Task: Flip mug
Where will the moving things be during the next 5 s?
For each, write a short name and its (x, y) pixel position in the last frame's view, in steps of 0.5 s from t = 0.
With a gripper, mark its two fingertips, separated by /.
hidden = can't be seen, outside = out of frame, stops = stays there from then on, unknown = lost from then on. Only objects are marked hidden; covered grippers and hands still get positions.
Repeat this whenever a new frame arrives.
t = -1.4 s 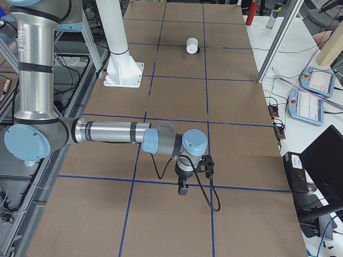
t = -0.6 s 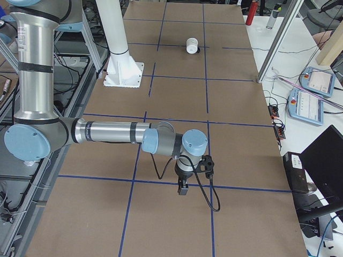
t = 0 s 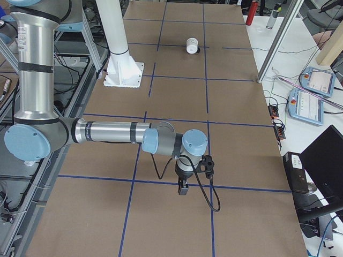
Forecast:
robot's left gripper: (195, 3)/(193, 6) (192, 16)/(192, 18) (189, 27)/(191, 26) (191, 33)/(193, 29) (192, 40)/(191, 37) (192, 42)/(190, 40) (190, 44)/(189, 41) (190, 44)/(189, 41) (191, 44)/(189, 41) (191, 45)/(190, 42) (191, 45)/(191, 44)

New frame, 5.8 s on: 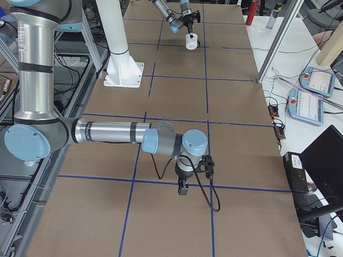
white mug: (192, 42) (197, 48) (201, 54) (196, 63) (192, 71) (190, 72) stops
robot's left gripper: (190, 41)/(190, 40) (196, 44)/(196, 44) (202, 54)/(203, 54) (197, 68)/(197, 68) (192, 75)/(192, 75) (190, 76)/(191, 76) (189, 76)/(189, 77) (188, 74)/(190, 78) (190, 63)/(193, 71) (198, 44)/(199, 51) (210, 16)/(209, 23)

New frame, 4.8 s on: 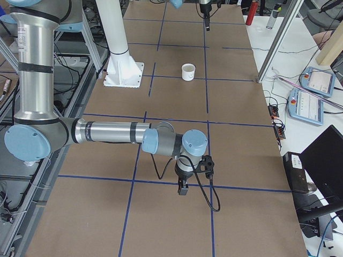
robot's left gripper: (206, 26)/(206, 33) outside/(209, 3) outside outside outside stops

